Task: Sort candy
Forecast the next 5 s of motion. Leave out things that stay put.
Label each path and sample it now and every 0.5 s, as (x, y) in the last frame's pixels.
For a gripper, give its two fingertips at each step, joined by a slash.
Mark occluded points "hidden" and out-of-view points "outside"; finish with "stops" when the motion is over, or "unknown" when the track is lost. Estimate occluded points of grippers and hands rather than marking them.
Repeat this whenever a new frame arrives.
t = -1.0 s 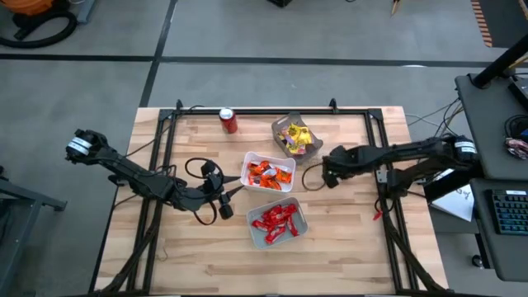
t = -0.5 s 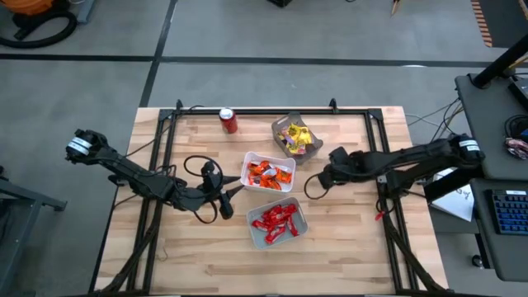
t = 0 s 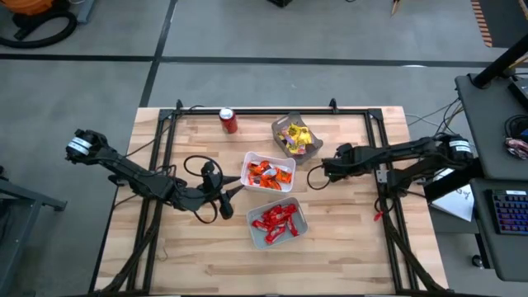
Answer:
red wrapped candy: hidden hidden hidden (302, 198) (292, 205) (272, 216) (263, 221) stops
robot's left gripper: (241, 178)/(244, 185) (241, 178)/(243, 185) (240, 179)/(243, 185) (233, 190)/(234, 198) (232, 193)/(233, 200) (233, 193)/(235, 201) (229, 189)/(231, 196) (213, 165)/(215, 172) (200, 153)/(203, 158) stops
robot's right gripper: (346, 166)/(352, 163) (341, 170)/(349, 166) (343, 168)/(344, 168) (318, 178)/(318, 178) (286, 209)/(286, 208) (280, 215)/(280, 208) (291, 212)/(291, 202) (302, 193)/(301, 185) (313, 184)/(312, 175) (319, 182)/(318, 175) (320, 179)/(320, 176)

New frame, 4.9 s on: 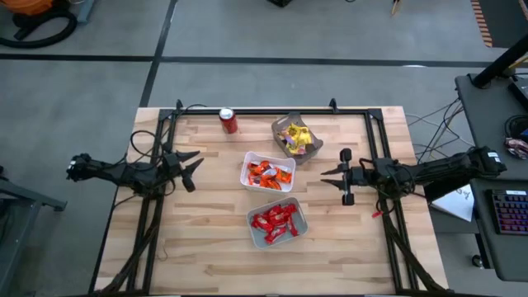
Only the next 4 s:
robot's right gripper: (321, 179)/(320, 175) (320, 180)/(319, 176) (325, 174)/(325, 170) (330, 169)/(331, 165) (332, 176)/(332, 173) stops

